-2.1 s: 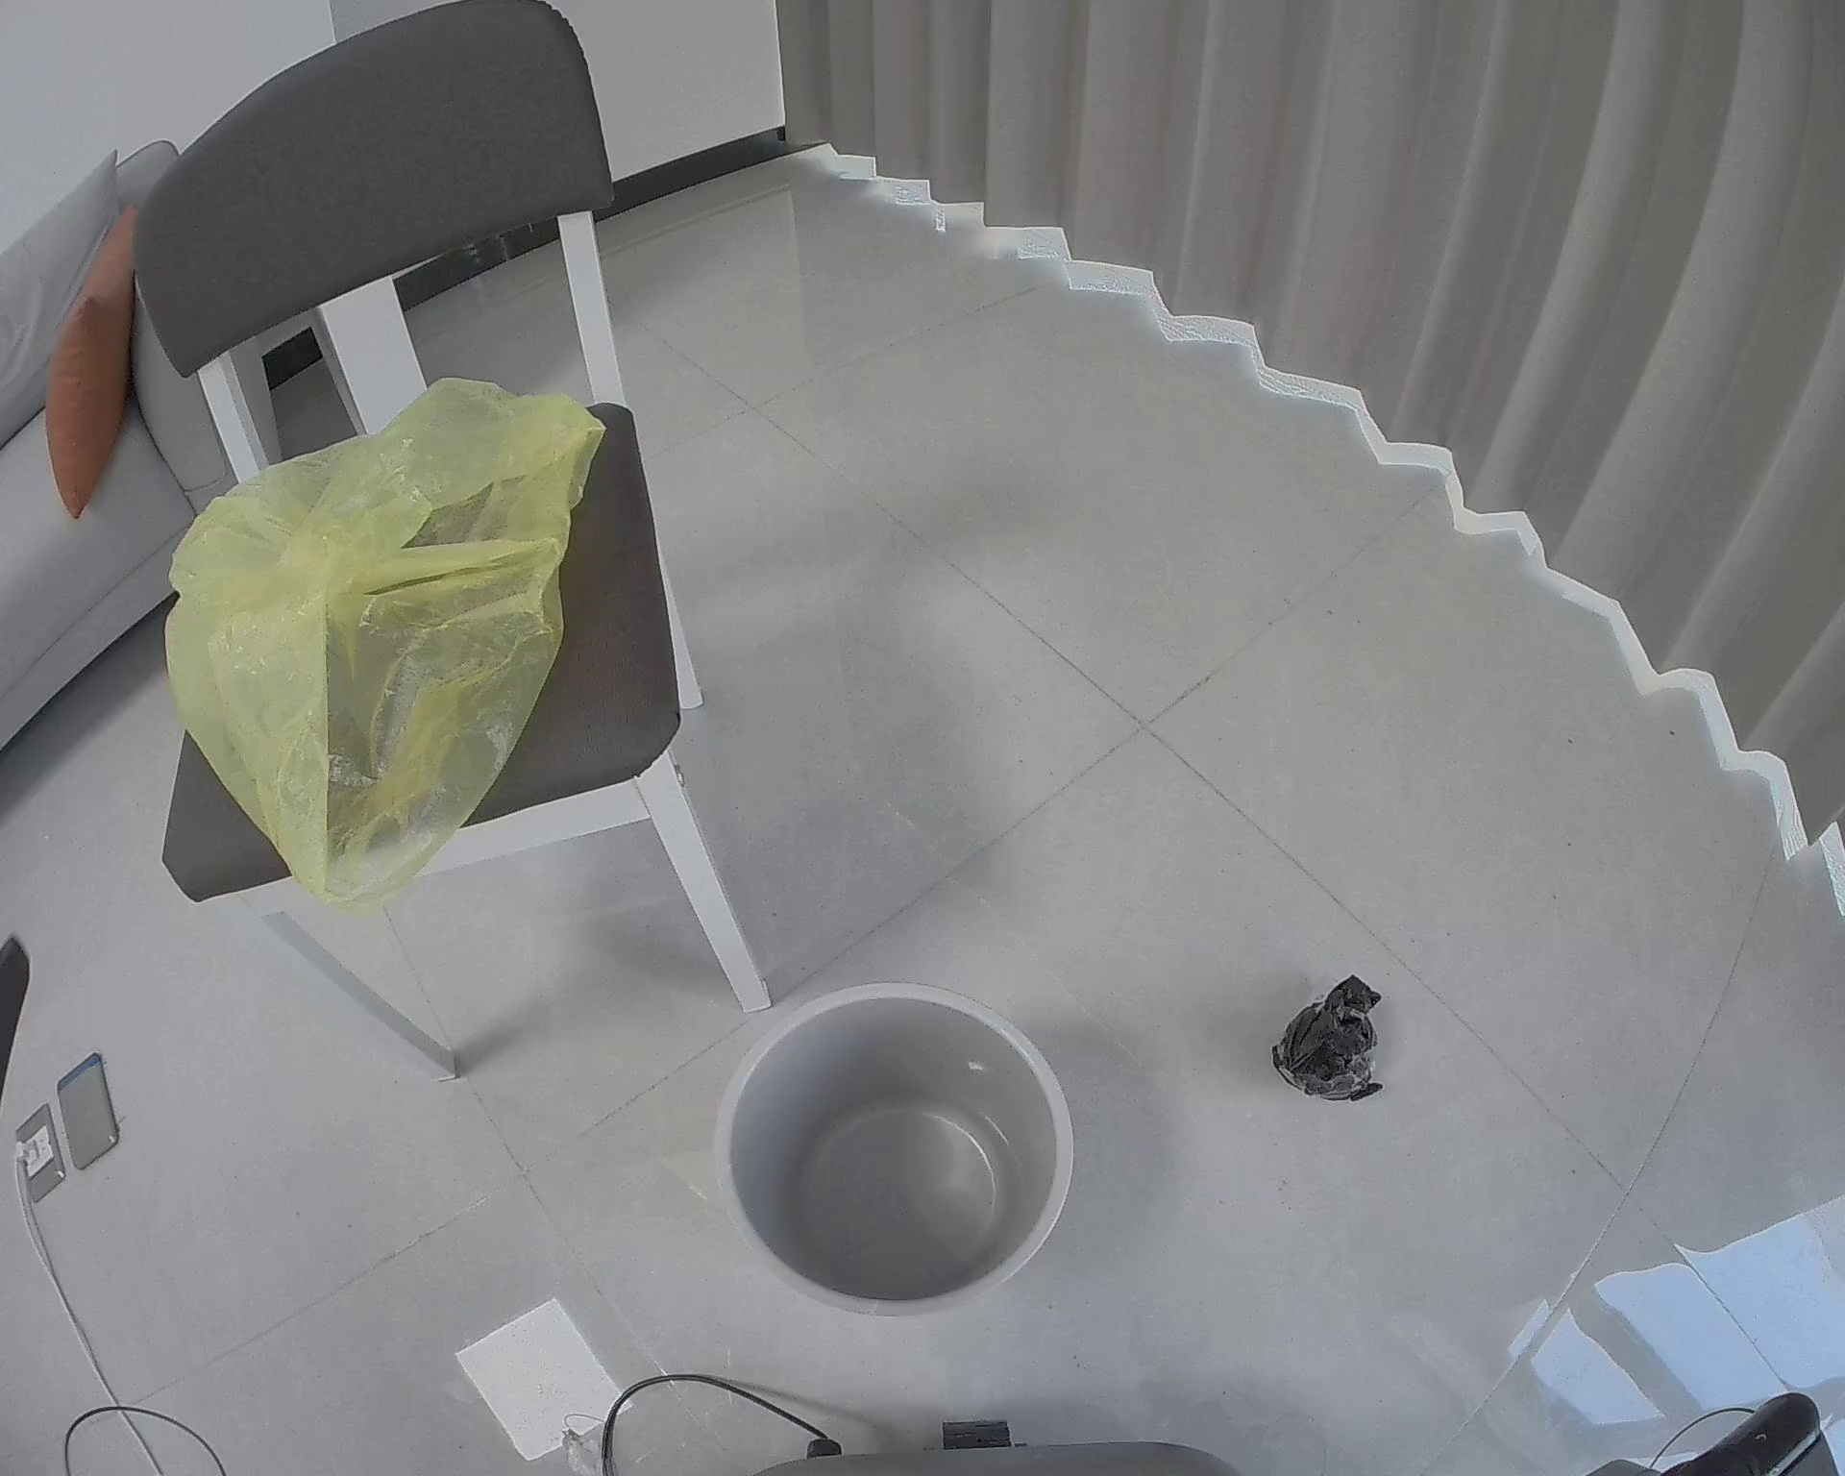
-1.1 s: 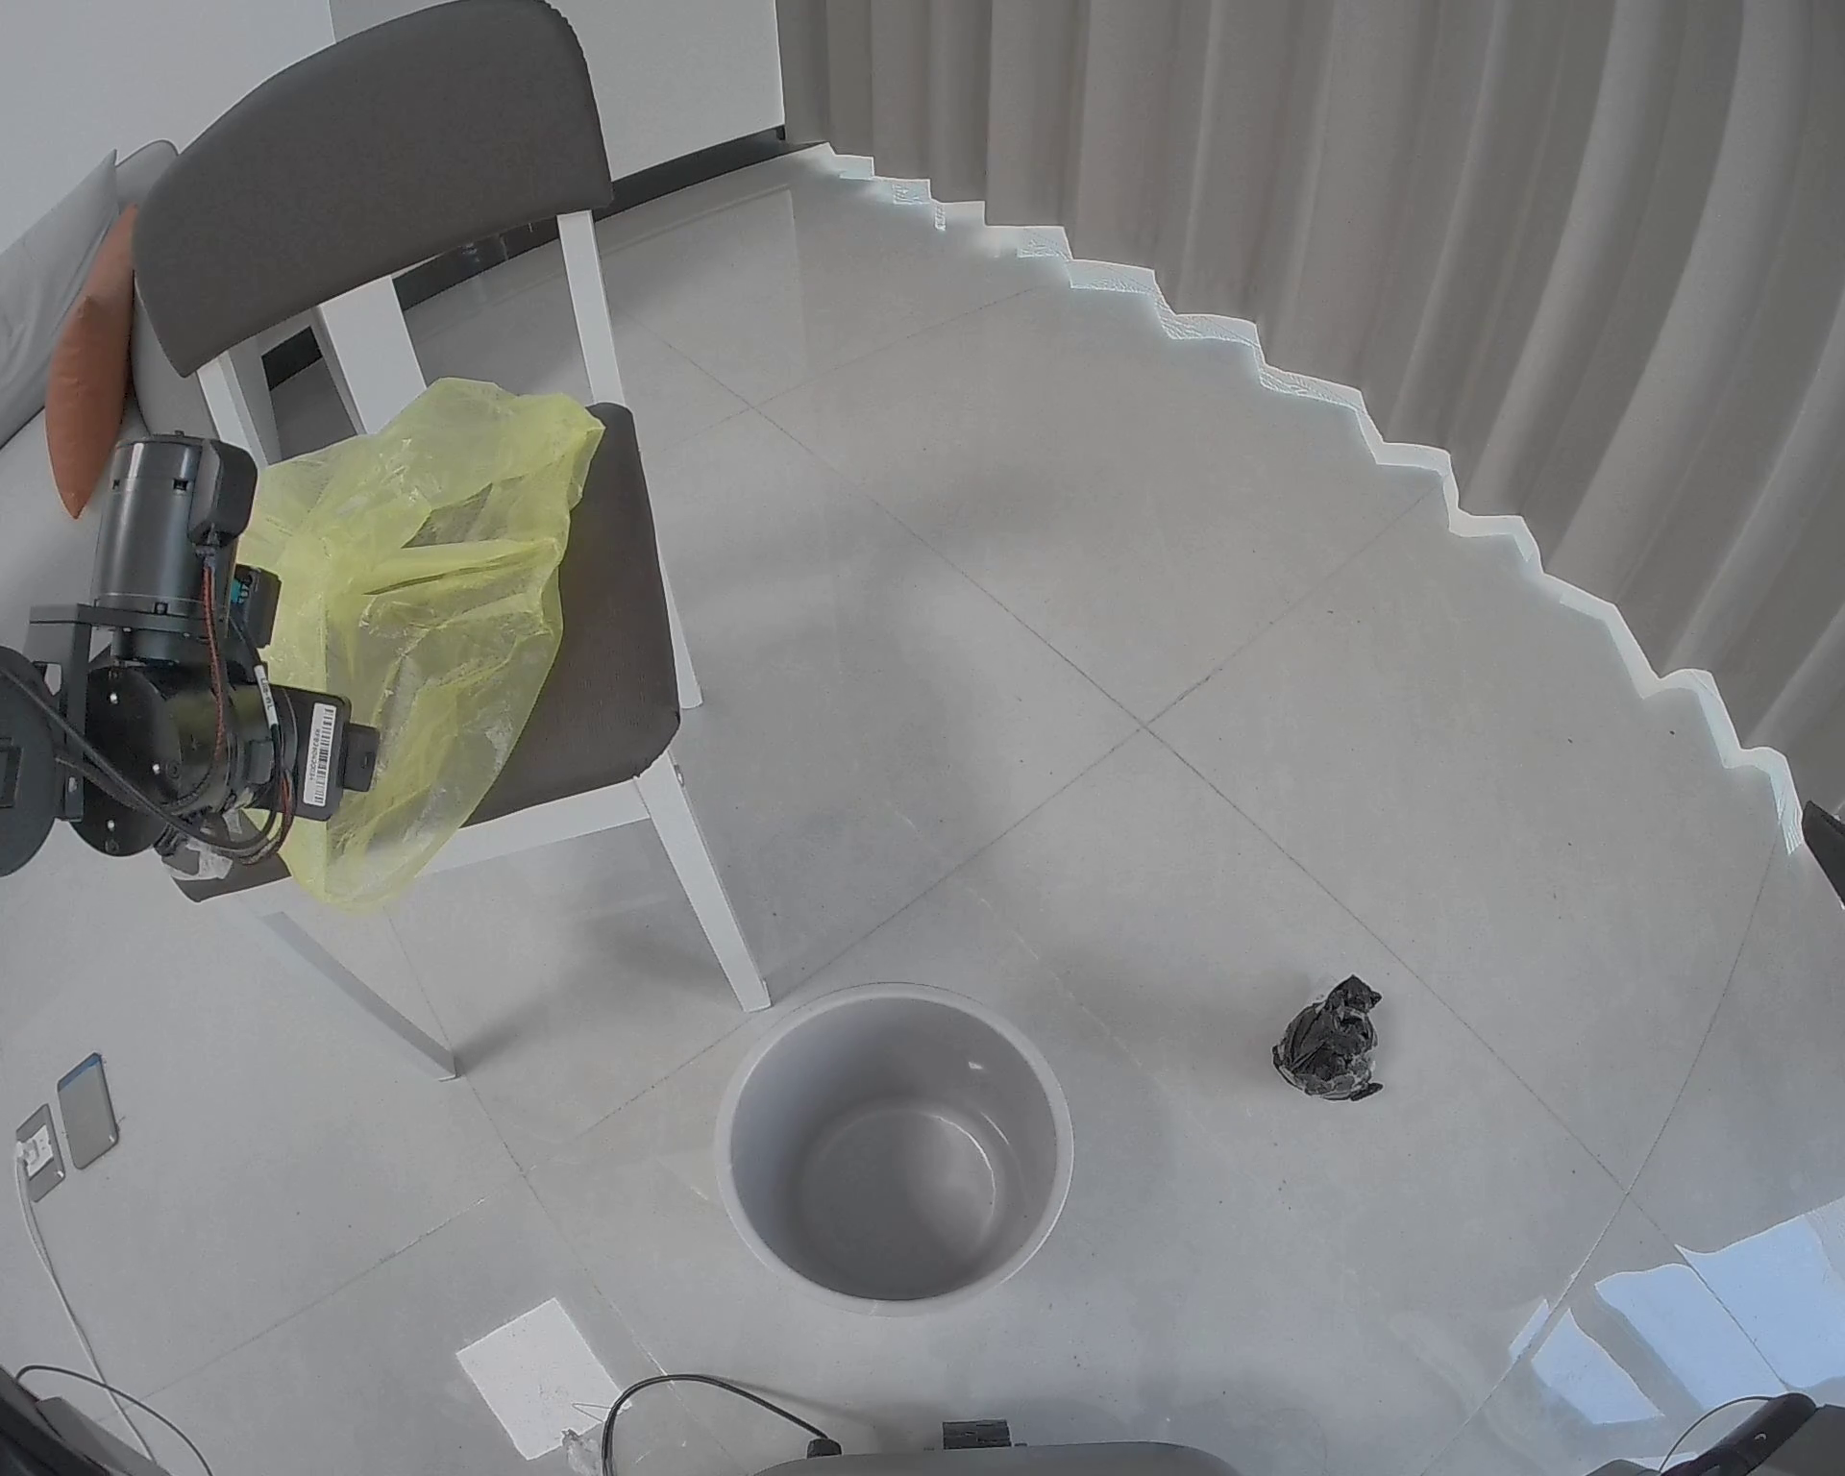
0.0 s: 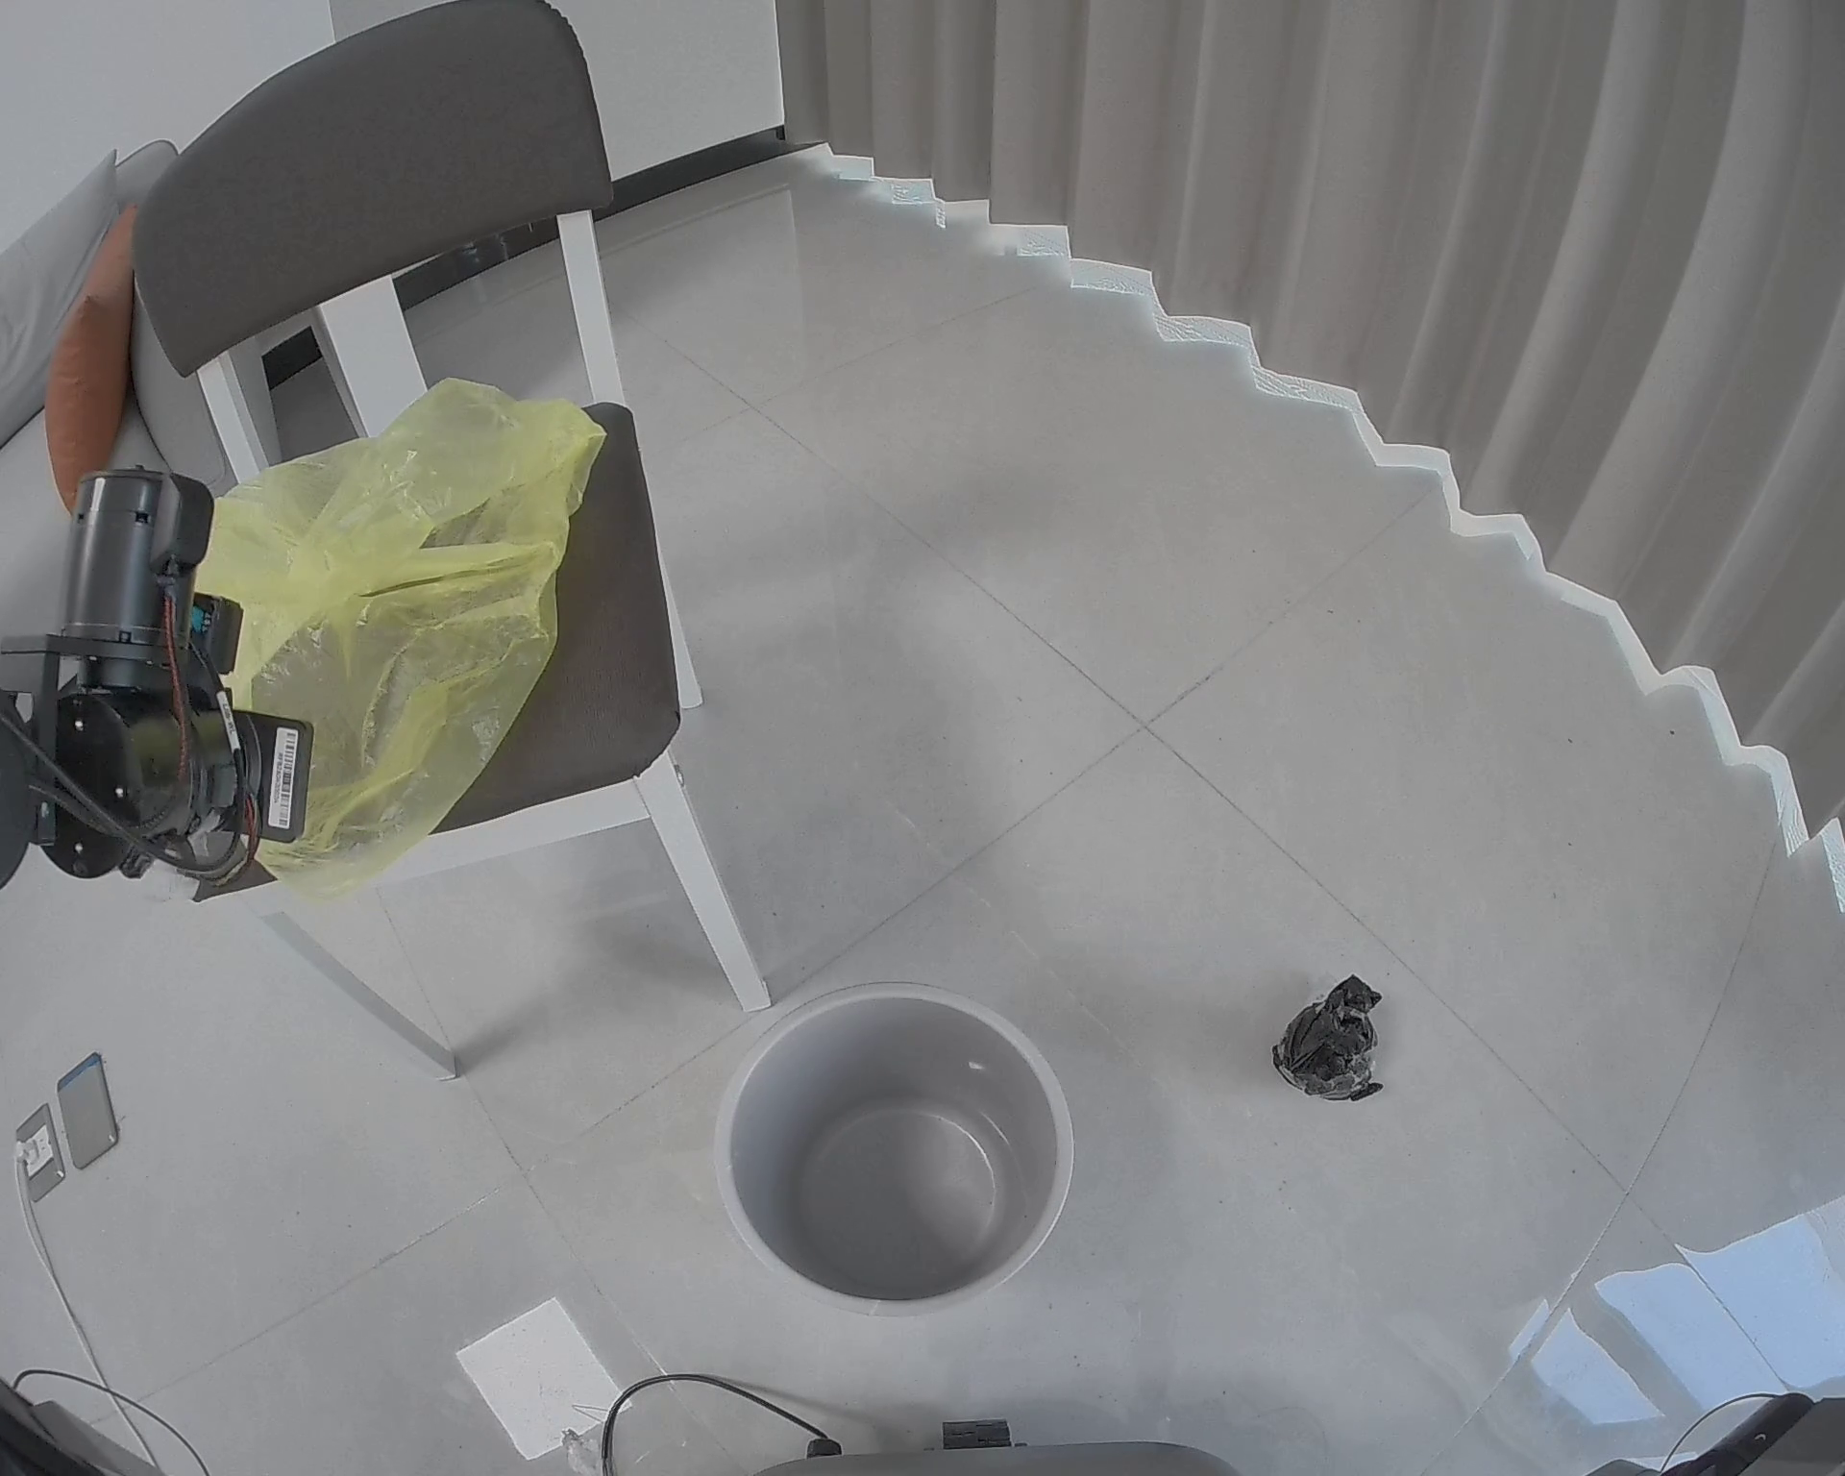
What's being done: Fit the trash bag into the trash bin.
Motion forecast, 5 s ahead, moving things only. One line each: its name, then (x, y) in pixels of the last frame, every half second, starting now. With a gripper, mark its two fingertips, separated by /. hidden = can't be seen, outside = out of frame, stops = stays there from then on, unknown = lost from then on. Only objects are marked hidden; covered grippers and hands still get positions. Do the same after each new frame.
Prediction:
yellow trash bag: (372, 623) (498, 615) (623, 607) (761, 617) (831, 650) (900, 682) (905, 686) (927, 642) (936, 769) (932, 956) (928, 1107)
robot's left gripper: (257, 759)/(265, 761) (363, 530)/(372, 536) (386, 378)/(392, 391) (563, 341)/(567, 361) (663, 423)/(667, 446) (660, 288)/(665, 310) (655, 271)/(660, 291) (752, 102)/(766, 110) (639, 612)/(651, 616) (625, 947)/(635, 948) (692, 1125)/(701, 1127)
robot's right gripper: outside (1675, 396)/(1776, 407) (1501, 396)/(1621, 413) (1376, 351)/(1510, 370) (1289, 526)/(1434, 510) (1353, 806)/(1483, 727) (1361, 767)/(1378, 758) (1293, 734)/(1300, 731) (1297, 731)/(1305, 729) (1242, 872)/(1249, 869) (1154, 980)/(1161, 978)

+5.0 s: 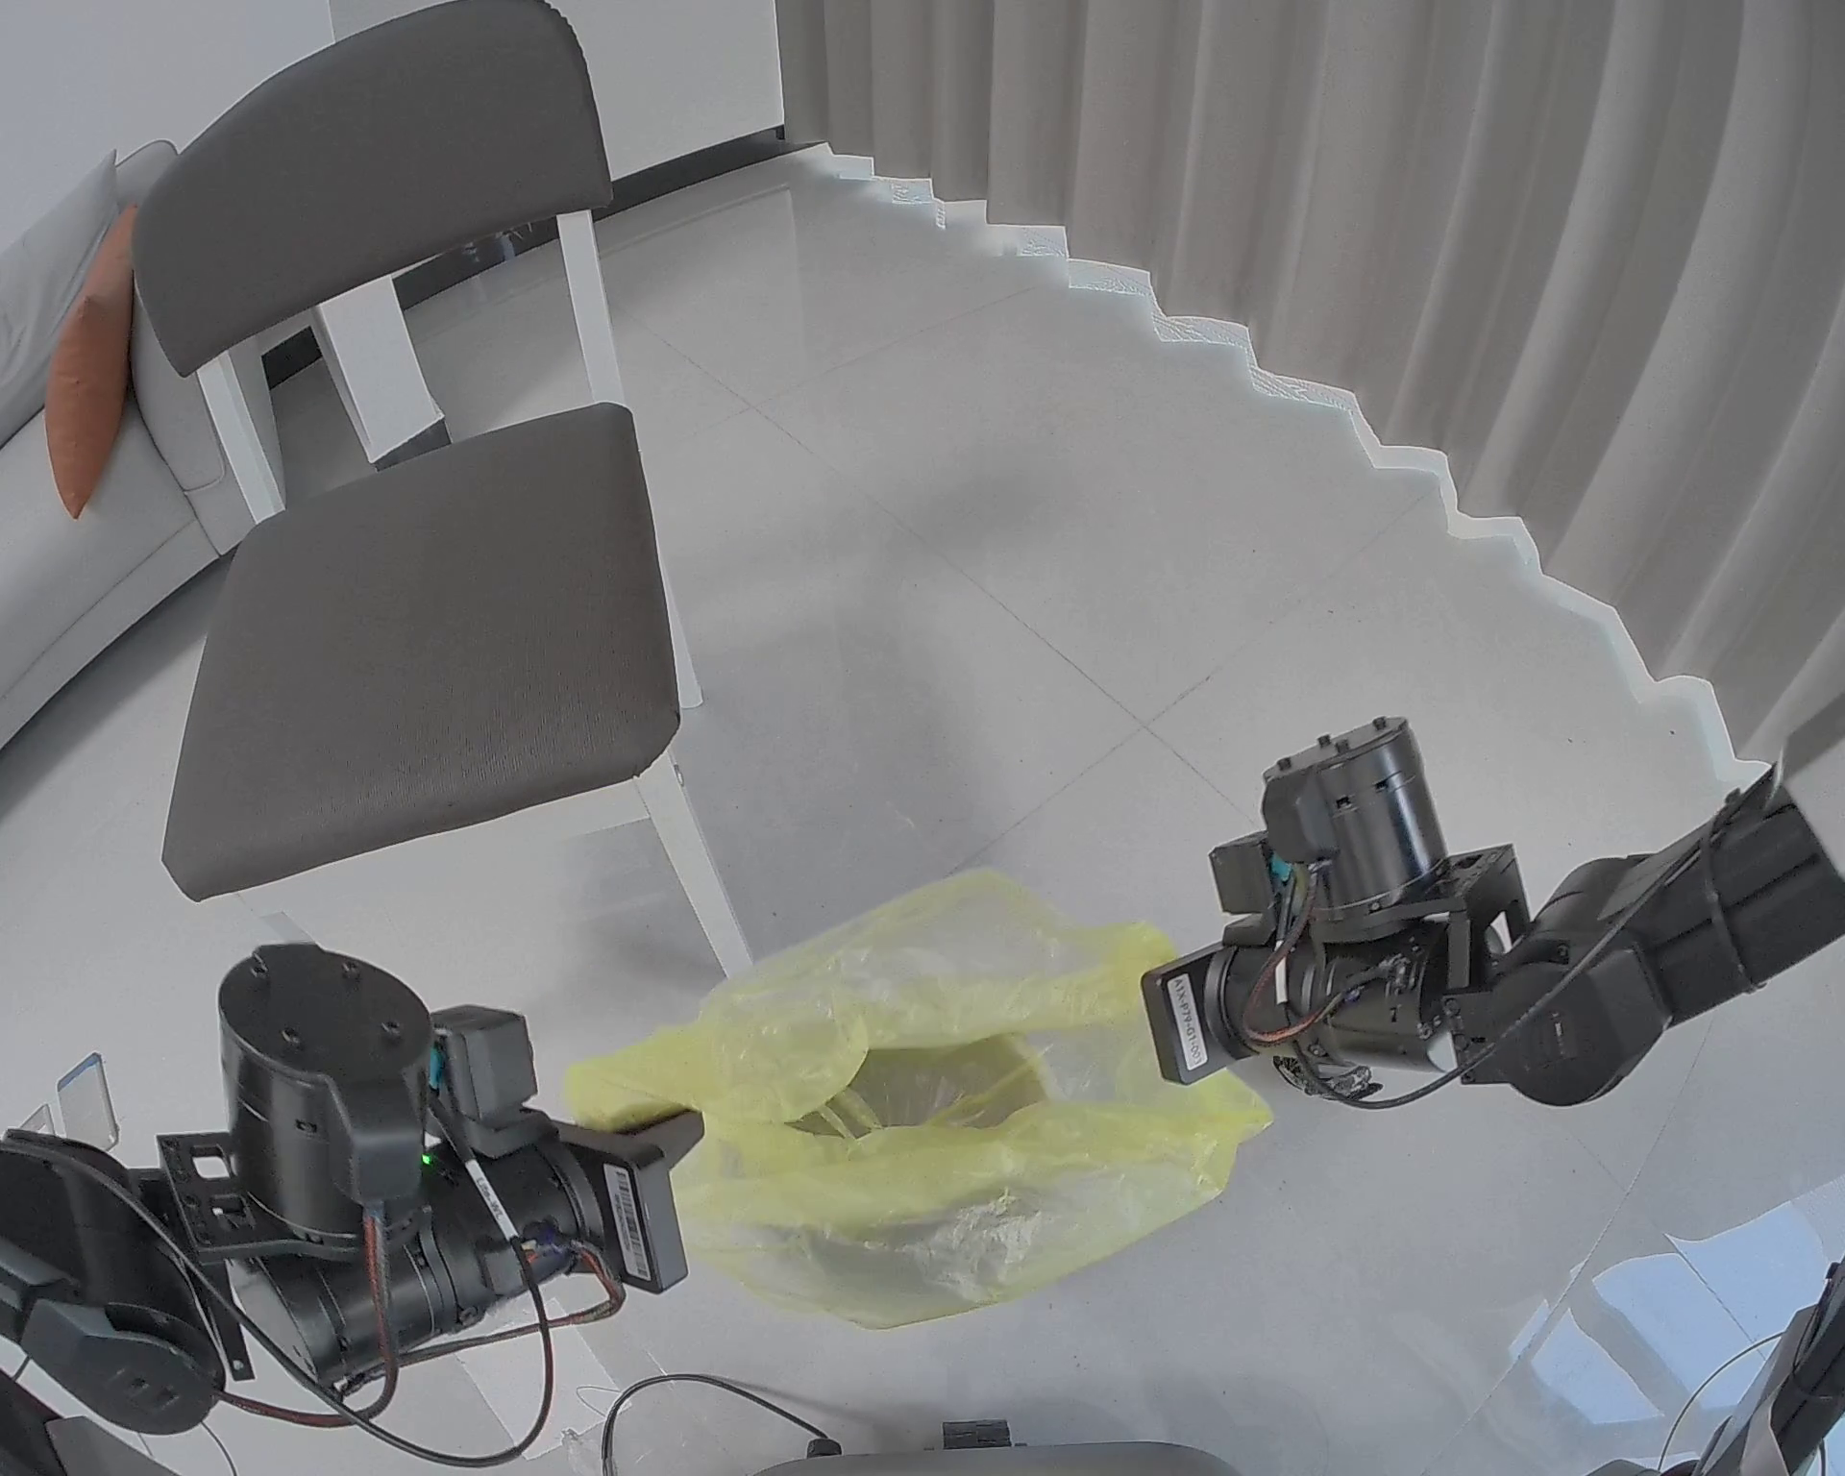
yellow trash bag: (928, 1107) (902, 1179) (894, 1208) (870, 1185) (873, 1199) (887, 1221) (890, 1224) (871, 1208) (858, 1204) (856, 1201) (850, 1187)
robot's left gripper: (692, 1125)/(701, 1127) (695, 1196)/(703, 1197) (679, 1225)/(687, 1226) (639, 1155)/(646, 1156) (619, 1258)/(626, 1260) (666, 1251)/(673, 1252) (674, 1259)/(680, 1260) (602, 1211)/(736, 1239) (541, 1209)/(678, 1237) (486, 1119)/(623, 1141) (440, 1092)/(571, 1099)
robot's right gripper: (1154, 980)/(1161, 978) (1119, 1075)/(1125, 1072) (1115, 1123)/(1121, 1121) (1075, 1074)/(1081, 1072) (1127, 1117)/(1133, 1114) (1126, 1142)/(1144, 1132) (1083, 1134)/(1206, 1055) (960, 1233)/(1080, 1117) (885, 1199)/(967, 1056) (882, 1153)/(950, 1025) (891, 1056)/(894, 1050)

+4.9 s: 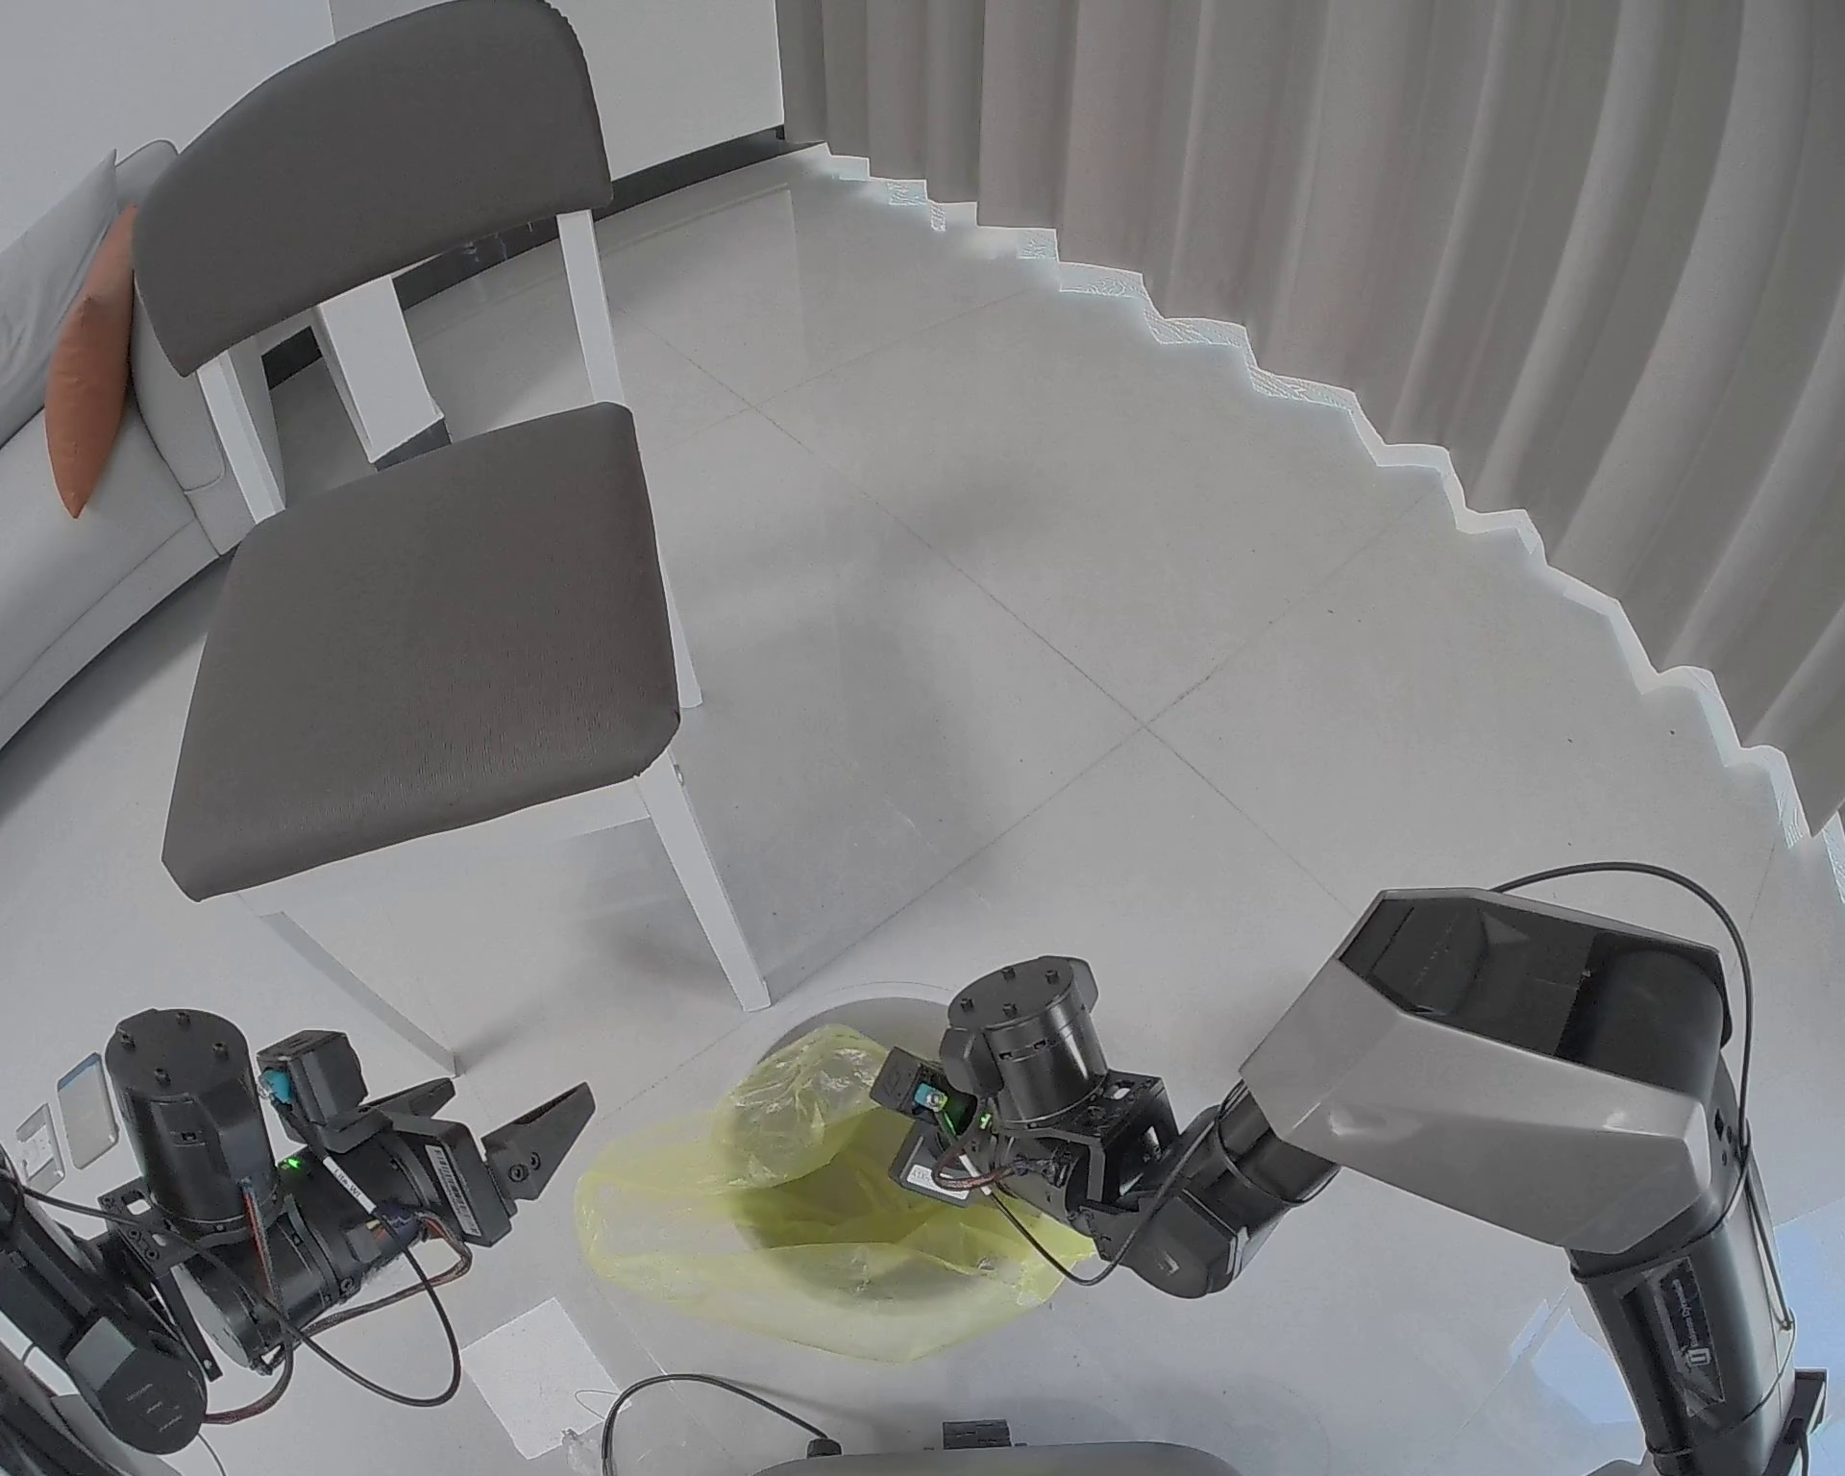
yellow trash bag: (853, 1196) (843, 1151) (861, 1132) (866, 1135) (874, 1132) (891, 1130) stops
robot's left gripper: (455, 1093)/(589, 1105) (383, 1080)/(509, 1076) (361, 1084)/(484, 1078) (401, 1116)/(521, 1107) (499, 1031)/(643, 1027) (562, 1052)/(706, 1084) (593, 1058)/(730, 1092) (601, 1033)/(726, 1055) (538, 998)/(662, 1008) (632, 1041)/(775, 1084) (683, 1058)/(820, 1117)
robot's right gripper: (901, 1073)/(905, 1067) (901, 949)/(905, 943) (936, 916)/(940, 910) (893, 948)/(972, 846) (950, 883)/(1065, 788) (1065, 947)/(1195, 900) (1043, 1011)/(1167, 960) (1025, 976)/(1142, 931) stops

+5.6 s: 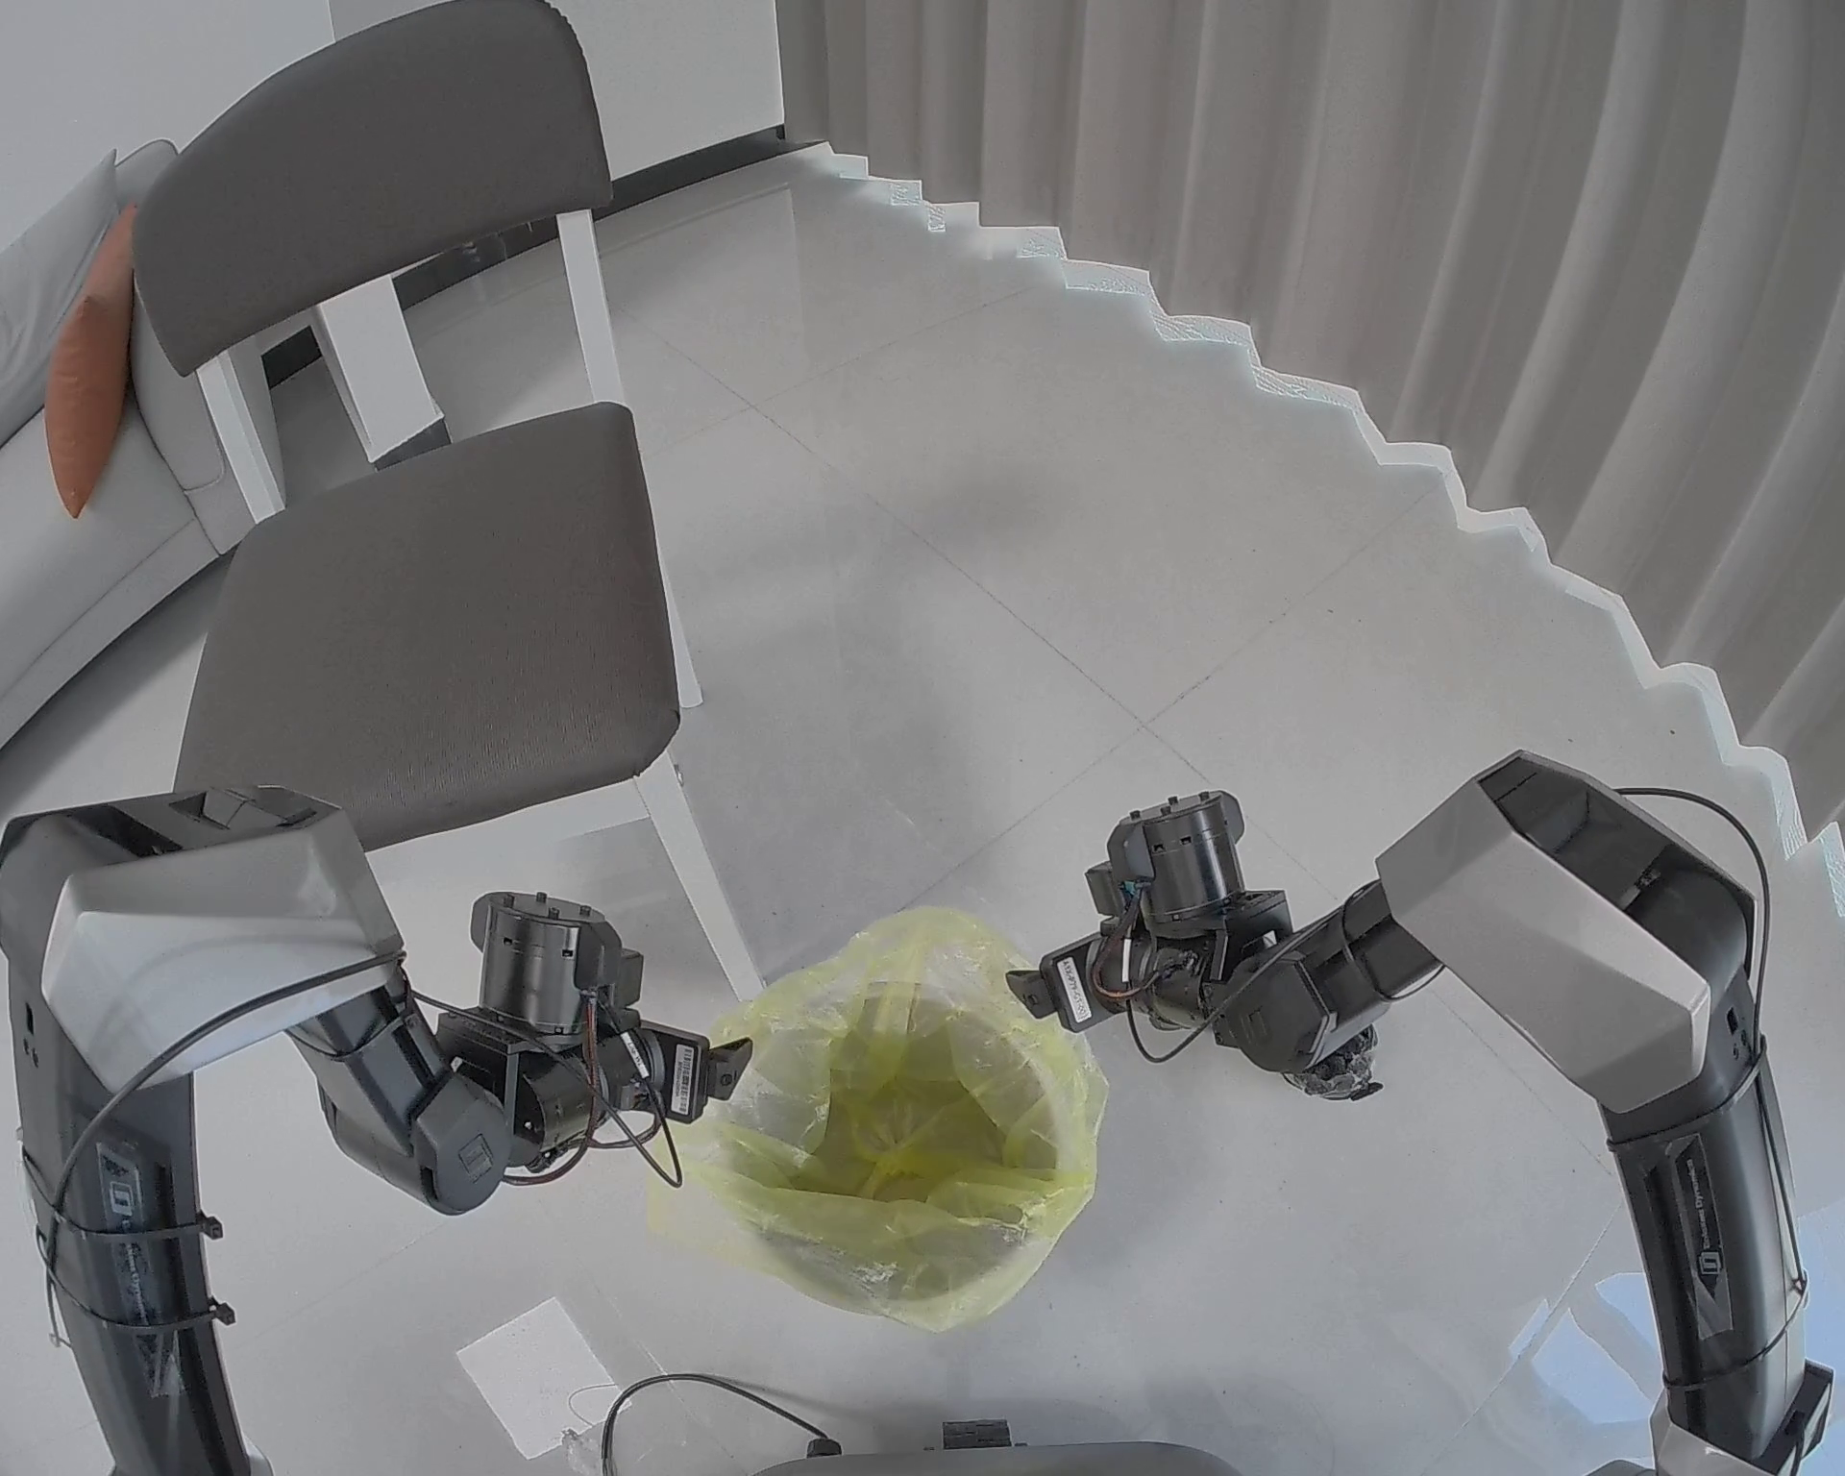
yellow trash bag: (888, 1127) (884, 1144) (885, 1163) (878, 1165) (876, 1165) (880, 1170) stops
robot's left gripper: (620, 1018)/(746, 1055) (596, 1053)/(716, 1084) (586, 1106)/(703, 1138) (546, 1083)/(662, 1103) (520, 1094)/(638, 1137) (526, 1124)/(643, 1180) (549, 1144)/(666, 1204) (569, 1197)/(681, 1270) (611, 1218)/(720, 1295) (632, 1223)/(738, 1299) (560, 1140)/(673, 1207)
robot's right gripper: (1016, 972)/(1129, 924) (1023, 1008)/(1132, 957) (1056, 1027)/(1163, 974) (1044, 1004)/(1163, 946) (963, 1127)/(1084, 1043) (969, 1236)/(1076, 1139) (1014, 1295)/(1114, 1189) (1025, 1323)/(1126, 1218) (993, 1219)/(1109, 1113) (1033, 1127)/(1156, 1030) (1076, 1074)/(1200, 989)

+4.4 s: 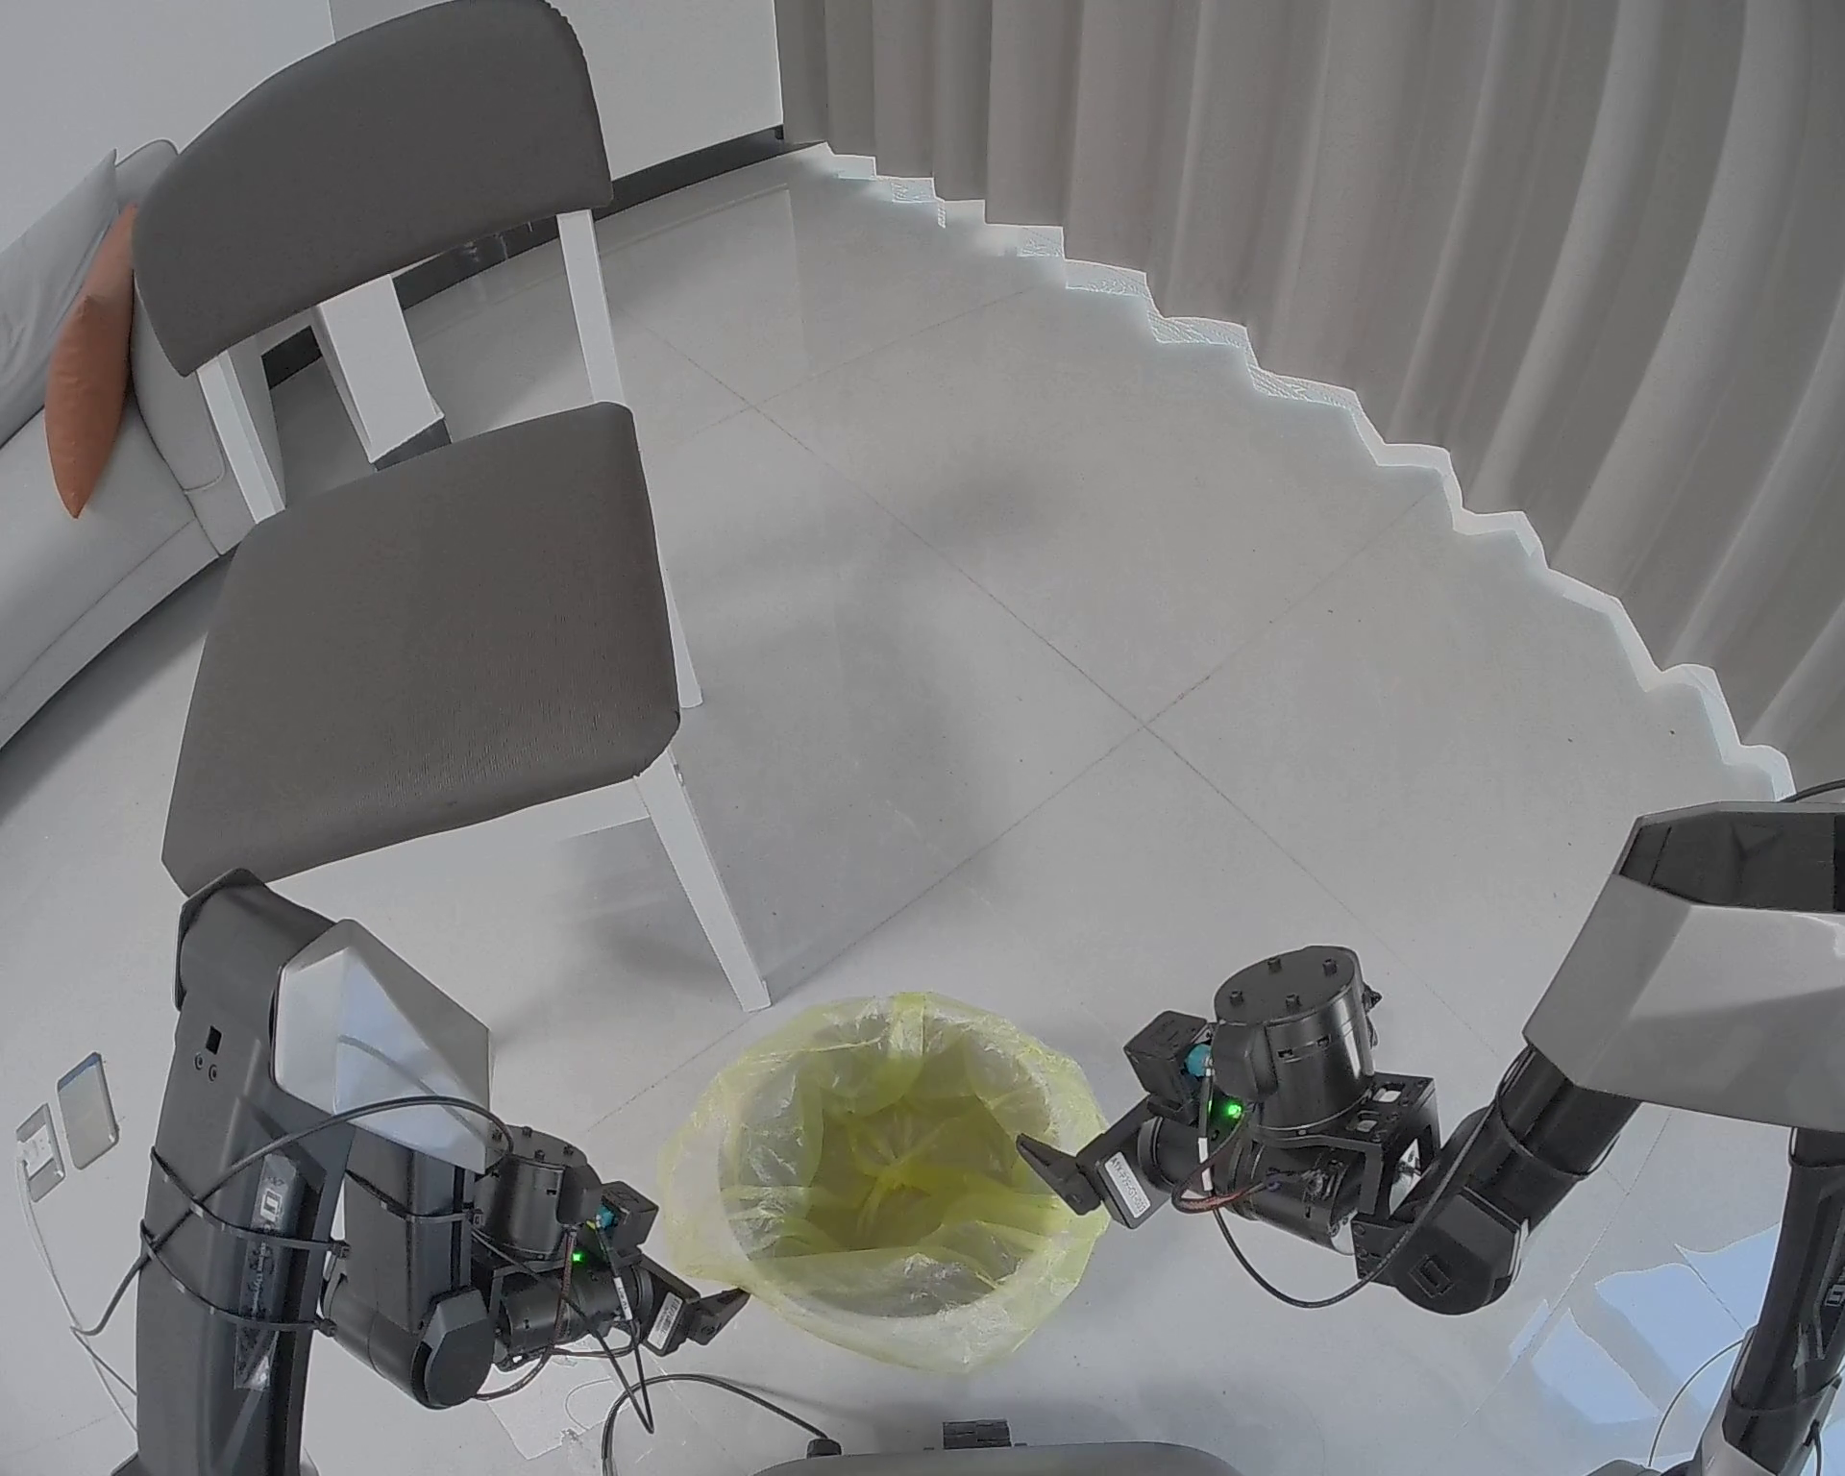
crumpled black plastic wad: (1329, 1041) hidden hidden hidden (1329, 1041) (1329, 1041) (1329, 1041) (1329, 1041) (1329, 1042) (1296, 1005) (1213, 907)
robot's left gripper: (637, 1224)/(743, 1300) (564, 1157)/(677, 1225) (526, 1149)/(641, 1215) (555, 1129)/(668, 1194) (638, 1116)/(746, 1180) (570, 1105)/(685, 1165) (540, 1095)/(662, 1149) (535, 1099)/(656, 1154) (540, 1100)/(662, 1155) (559, 1125)/(681, 1168) (551, 1124)/(678, 1158)
robot's right gripper: (1026, 1135)/(1149, 1037) (1066, 1081)/(1190, 993) (1099, 1066)/(1222, 984) (1103, 1056)/(1227, 975) (1168, 981)/(1292, 912) (1275, 973)/(1385, 928) (1293, 975)/(1393, 938) (1287, 992)/(1384, 955) (1291, 1012)/(1370, 981) (1335, 962)/(1340, 960) (1280, 827)/(1286, 824)

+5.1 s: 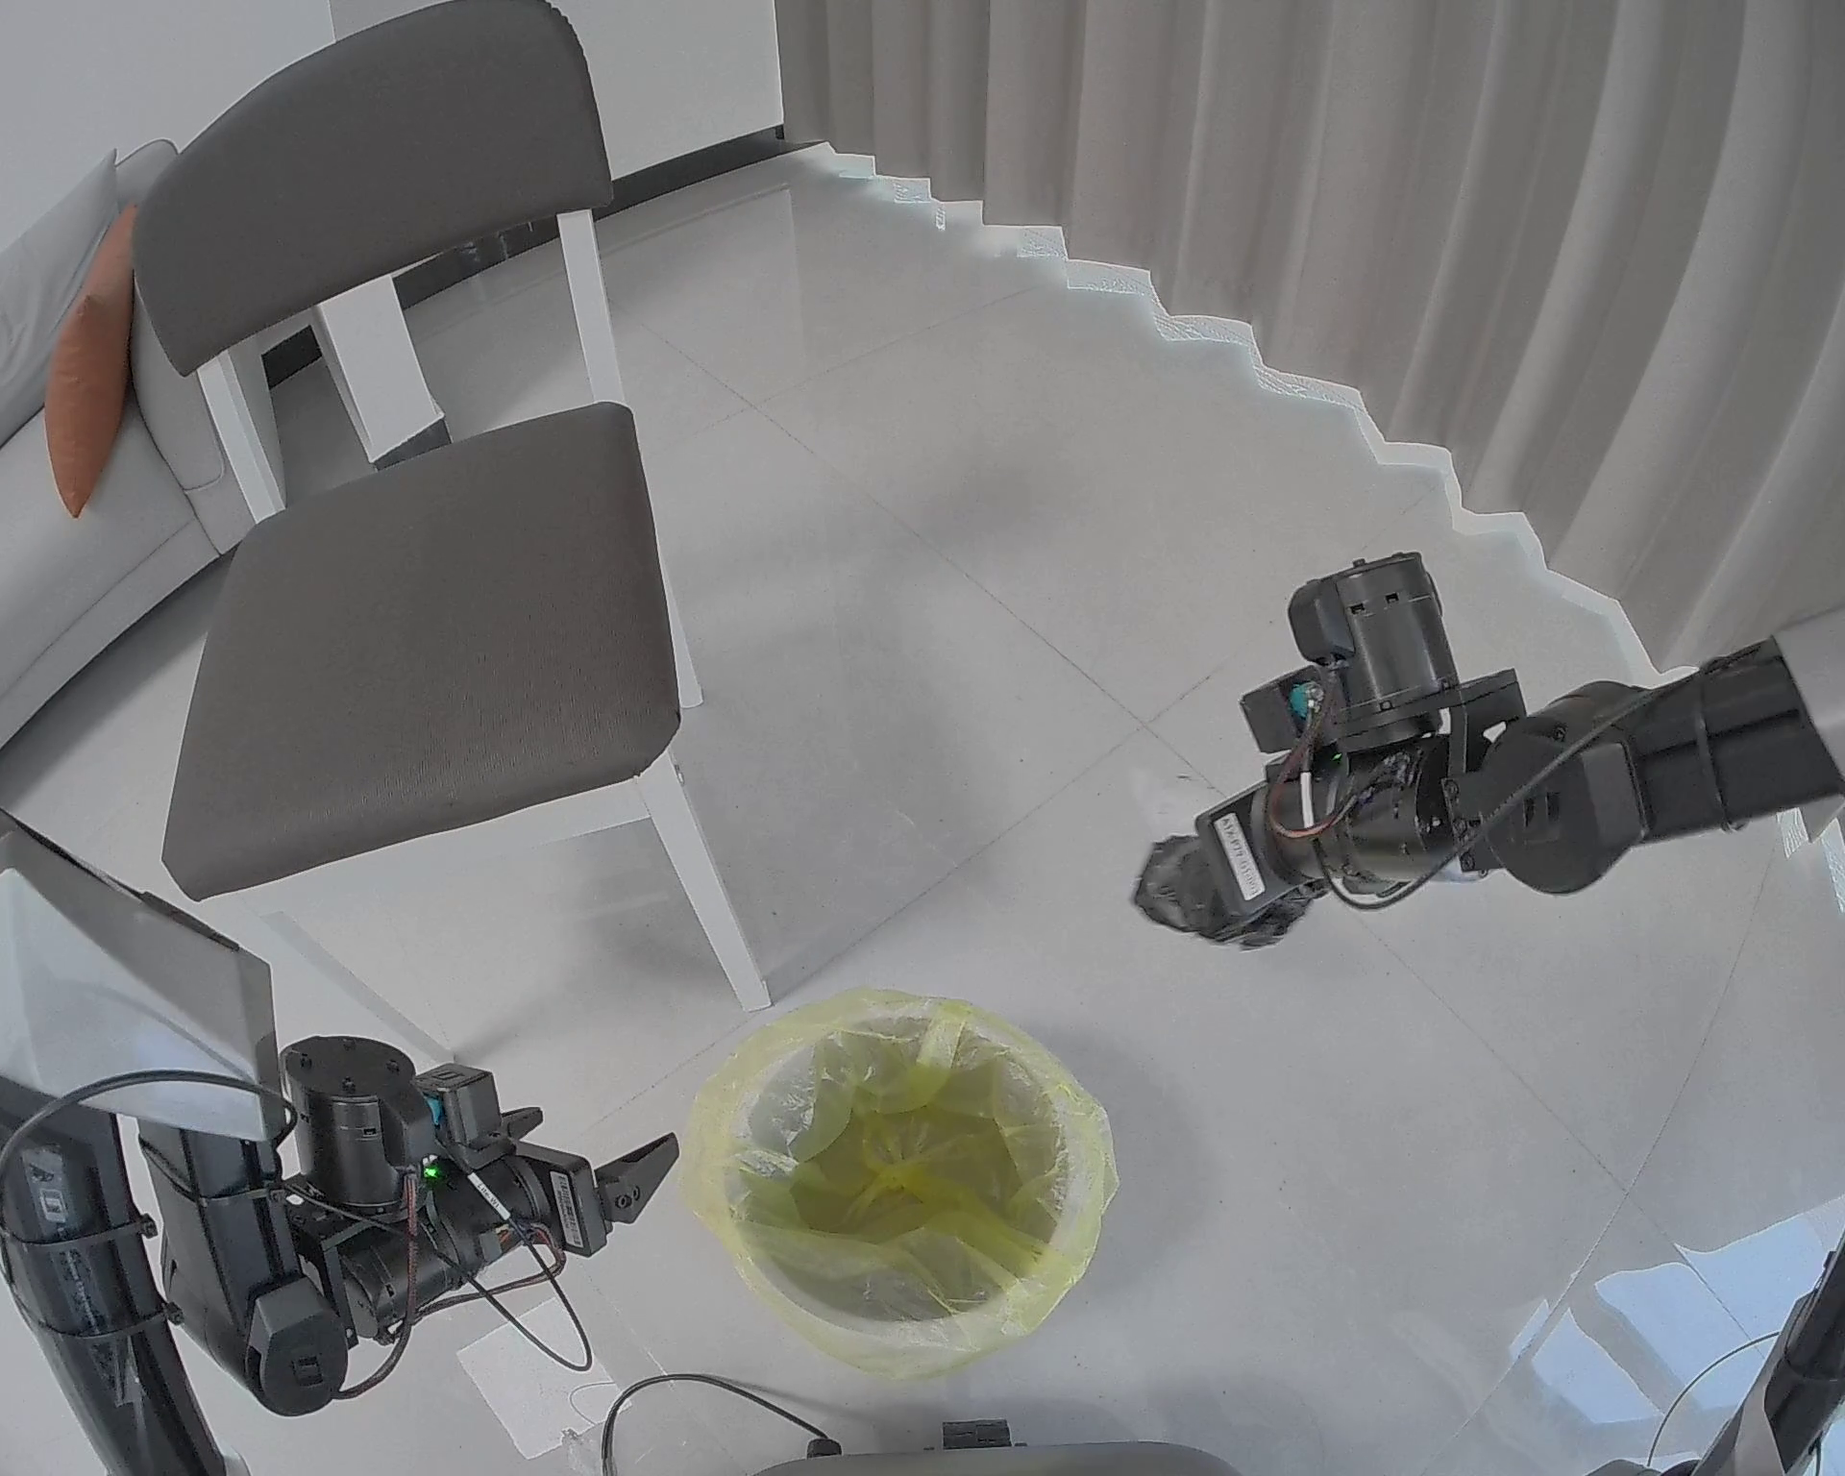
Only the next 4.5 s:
crumpled black plastic wad: (1196, 888) (875, 1079) (905, 1193) (905, 1213) (906, 1226) (909, 1218) (915, 1227) (920, 1248) stops
robot's left gripper: (545, 1124)/(674, 1155) (507, 1074)/(645, 1096) (490, 1047)/(628, 1067) (488, 1045)/(626, 1064) (494, 1056)/(630, 1074) (501, 1066)/(637, 1085) (503, 1075)/(639, 1093) (511, 1083)/(648, 1105) (575, 1145)/(705, 1188) (587, 1132)/(706, 1180)
robot's right gripper: (1225, 823)/(1231, 820) (938, 1060)/(945, 1053) (921, 1139)/(928, 1133) (927, 1162)/(933, 1157) (924, 1171)/(930, 1166) (915, 1179)/(920, 1174) (869, 1211)/(968, 1121) (935, 1057)/(1068, 960) (1183, 893)/(1336, 808) (1254, 819)/(1409, 740)

